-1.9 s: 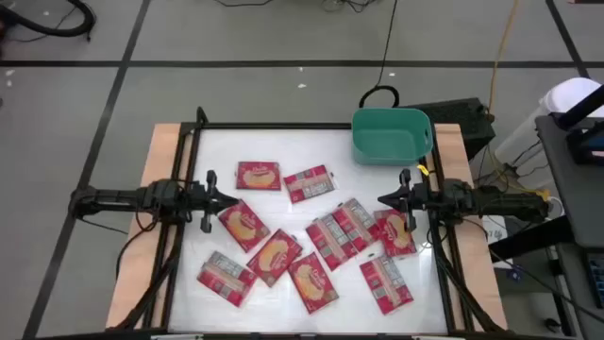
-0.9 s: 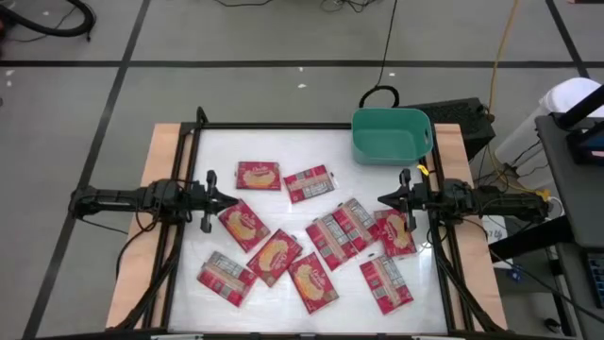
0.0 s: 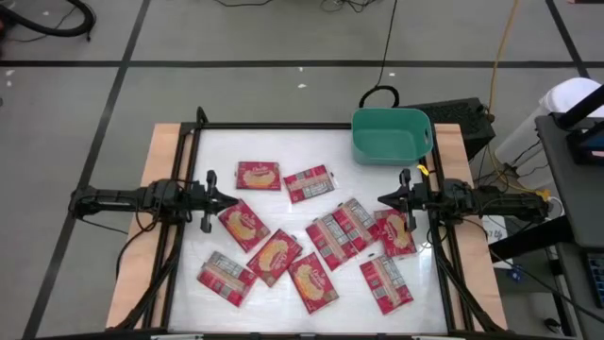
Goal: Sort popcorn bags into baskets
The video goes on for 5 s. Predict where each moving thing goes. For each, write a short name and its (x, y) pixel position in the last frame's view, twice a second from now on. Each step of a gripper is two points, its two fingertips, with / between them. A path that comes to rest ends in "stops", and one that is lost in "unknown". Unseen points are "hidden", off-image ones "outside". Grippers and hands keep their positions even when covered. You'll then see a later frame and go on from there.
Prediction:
robot's left gripper: (239, 202)/(239, 204) (239, 202)/(239, 204) (239, 202)/(239, 204) (239, 202)/(239, 204) (239, 201)/(239, 204) (234, 190)/(234, 192) (232, 178)/(233, 180) (241, 189)/(243, 191) (232, 183)/(242, 192) stops
robot's right gripper: (378, 201)/(378, 201) (378, 201)/(378, 201) (378, 201)/(378, 201) (378, 201)/(378, 201) (378, 201)/(378, 201) (378, 201)/(378, 201) (378, 199)/(378, 199) (377, 204)/(377, 204) (373, 200)/(373, 200) (369, 198)/(369, 192) (361, 203)/(362, 193)

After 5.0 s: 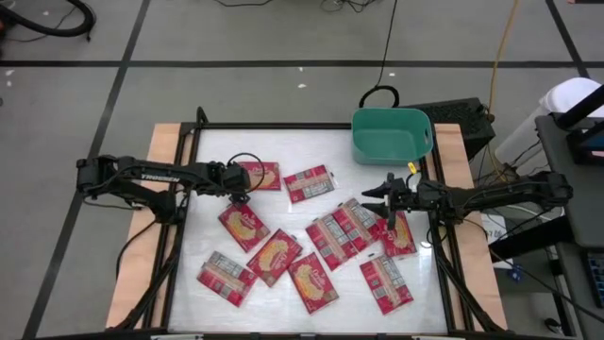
red popcorn bag: (259, 176) (259, 176) (263, 169) (269, 164) (277, 168) (278, 180) (283, 198) (288, 199) (293, 196) (297, 192) (303, 190)
robot's left gripper: (230, 180)/(239, 191) (232, 182)/(241, 191) (242, 188)/(244, 190) (250, 175)/(250, 175) (262, 171)/(262, 171) (272, 172)/(272, 172) (278, 190)/(278, 190) (278, 198)/(278, 198) (277, 202)/(277, 202) (271, 188)/(274, 193) (272, 166)/(280, 177)
robot's right gripper: (361, 203)/(362, 193) (357, 204)/(357, 193) (355, 203)/(356, 192) (344, 188)/(348, 176) (314, 196)/(317, 186) (312, 205)/(315, 194) (305, 204)/(307, 193) (286, 213)/(287, 197) (286, 221)/(286, 219) (301, 202)/(301, 201) (312, 190)/(312, 190)

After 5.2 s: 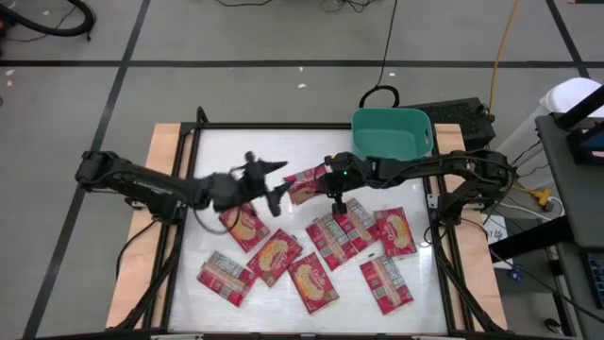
red popcorn bag: (306, 190) (308, 183) (306, 178) (285, 174) (288, 175) (295, 168) (303, 161) (311, 156) (323, 158) (336, 159) (341, 166)
robot's left gripper: (290, 162)/(300, 179) (302, 170)/(309, 184) (306, 176)/(306, 178) (277, 167)/(277, 169) (278, 171)/(278, 173) (279, 172)/(280, 173) (291, 169)/(291, 170) (293, 154)/(293, 156) (310, 154)/(310, 156) (318, 157)/(319, 160) (296, 146)/(300, 159)
robot's right gripper: (314, 190)/(314, 189) (318, 185)/(318, 185) (317, 182)/(317, 180) (323, 176)/(324, 167) (321, 185)/(322, 174) (338, 167)/(340, 156) (354, 158)/(358, 146) (352, 160)/(357, 146) (340, 162)/(344, 147) (347, 163)/(348, 162) (354, 173)/(354, 172)

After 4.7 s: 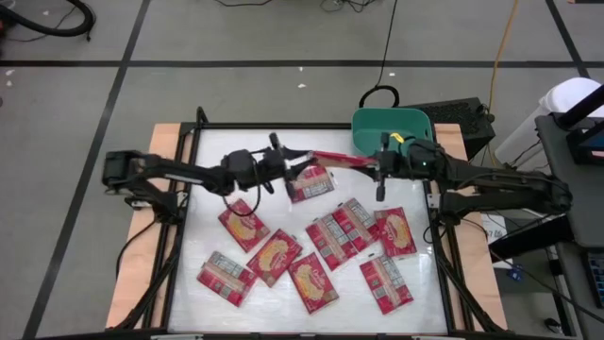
red popcorn bag: (341, 160) (342, 171) (342, 171) (344, 162) (350, 140) (364, 118) (378, 118) (388, 119) (378, 133) (376, 143) (377, 144)
black barcode scanner: hidden hidden hidden hidden hidden (328, 334) (350, 326) (368, 319) (367, 319) (367, 320) (341, 331)
robot's left gripper: (311, 151)/(314, 159) (306, 153)/(309, 167) (328, 159)/(329, 170) (328, 157)/(328, 159) (327, 142)/(327, 143) (350, 113)/(350, 114) (375, 106)/(376, 107) (375, 116)/(375, 117) (373, 122)/(373, 125) (373, 123)/(374, 125) (353, 122)/(354, 124)
robot's right gripper: (352, 166)/(352, 164) (353, 174)/(353, 172) (353, 172)/(353, 171) (355, 162)/(355, 161) (375, 148)/(384, 136) (369, 171)/(374, 157) (365, 184)/(369, 173) (366, 194)/(368, 187) stops

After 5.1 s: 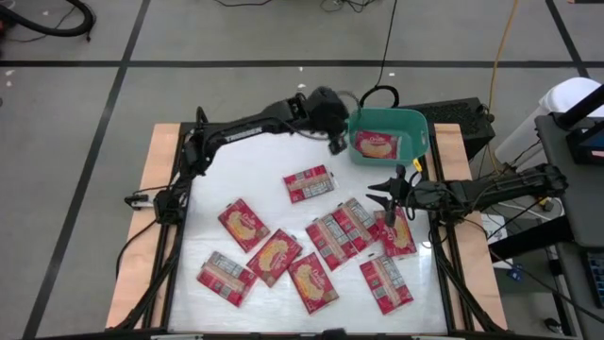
robot's left gripper: (343, 130)/(343, 132) (327, 175)/(328, 177) (310, 188)/(312, 191) (297, 201)/(301, 210) (291, 192)/(296, 207) (293, 193)/(298, 207) (295, 195)/(295, 196) (297, 183)/(297, 183) stops
robot's right gripper: (367, 194)/(369, 188) (362, 200)/(363, 194) (358, 204)/(359, 198) (345, 206)/(346, 200) (339, 208)/(340, 201) (338, 208)/(339, 201) (338, 206)/(339, 200) (336, 194)/(338, 188) (320, 184)/(324, 171) (313, 184)/(314, 172) (307, 178)/(307, 175)

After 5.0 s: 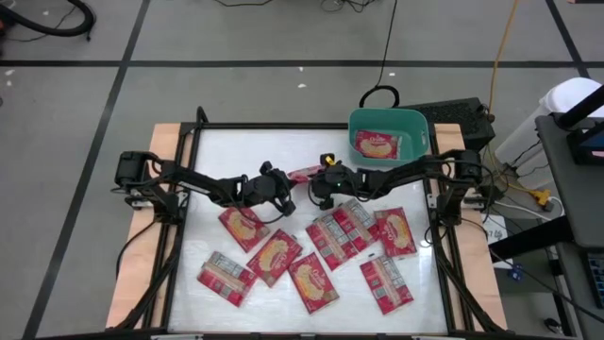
red popcorn bag: (310, 174) (314, 174) (324, 171) (336, 164) (347, 159) (348, 163) (349, 168) (343, 174) (328, 180) (314, 187) (307, 192)
robot's left gripper: (298, 181)/(298, 182) (289, 174)/(293, 181) (288, 178)/(292, 186) (292, 177)/(296, 186) (303, 168)/(307, 176) (317, 175)/(319, 187) (331, 171)/(335, 188) (331, 172)/(331, 174) (300, 176)/(300, 178) (285, 192)/(285, 193) (285, 195)/(285, 196)
robot's right gripper: (307, 178)/(307, 175) (316, 174)/(316, 173) (333, 173)/(333, 173) (347, 163)/(347, 162) (361, 160)/(362, 159) (361, 170)/(361, 169) (361, 171)/(361, 170) (359, 165)/(358, 163) (337, 185)/(338, 173) (337, 186)/(340, 172) (320, 186)/(322, 171)

